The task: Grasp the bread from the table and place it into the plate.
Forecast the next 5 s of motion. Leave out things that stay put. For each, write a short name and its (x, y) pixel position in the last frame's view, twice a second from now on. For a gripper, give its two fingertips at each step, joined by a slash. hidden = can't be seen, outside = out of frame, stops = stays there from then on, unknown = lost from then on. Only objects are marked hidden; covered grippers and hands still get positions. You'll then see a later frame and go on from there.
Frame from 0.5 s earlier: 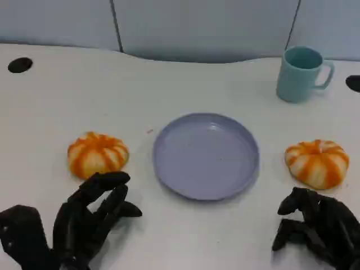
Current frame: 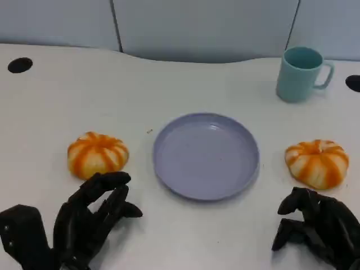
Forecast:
orange striped bread: (98, 156) (98, 156) (98, 156) (98, 156) (98, 156) (98, 156) (98, 156) (98, 156) (99, 155) (98, 155) (99, 149)
left black gripper: (141, 214)/(127, 187) (141, 209)/(125, 185) (141, 204)/(123, 182) (131, 198)/(127, 159) (119, 191)/(132, 130) (115, 181)/(134, 118) (106, 177)/(120, 123) (103, 174)/(118, 129) (105, 172)/(123, 138) (106, 170)/(124, 143) (110, 165)/(124, 138)
right black gripper: (273, 249)/(279, 213) (273, 249)/(278, 213) (273, 250)/(278, 214) (271, 250)/(276, 214) (268, 251)/(273, 215) (269, 250)/(274, 214) (270, 253)/(276, 217) (271, 256)/(277, 219) (273, 260)/(280, 223) (276, 264)/(283, 227) (276, 264)/(284, 226)

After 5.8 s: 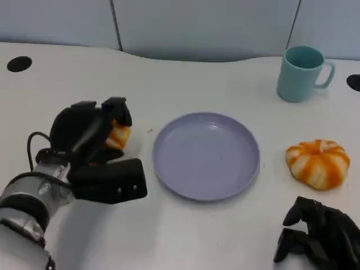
orange striped bread: (103, 132) (143, 116) (180, 107) (201, 129) (203, 148) (210, 160) stops
left black gripper: (122, 154)/(130, 124) (160, 140)/(173, 112) (194, 134)/(212, 109) (208, 151)/(232, 130) (199, 157)/(234, 134) (198, 152)/(235, 112) (204, 154)/(217, 99) (190, 133)/(177, 129) (170, 156)/(146, 155) (160, 179)/(136, 168) (153, 199)/(131, 180)
right black gripper: (276, 261)/(284, 224) (275, 257)/(282, 220) (275, 254)/(281, 217) (275, 257)/(280, 221) (272, 259)/(279, 223) (271, 259)/(278, 223) (271, 258)/(278, 222) (271, 258)/(278, 222) (270, 258)/(277, 221) (275, 256)/(281, 220) (281, 254)/(286, 218)

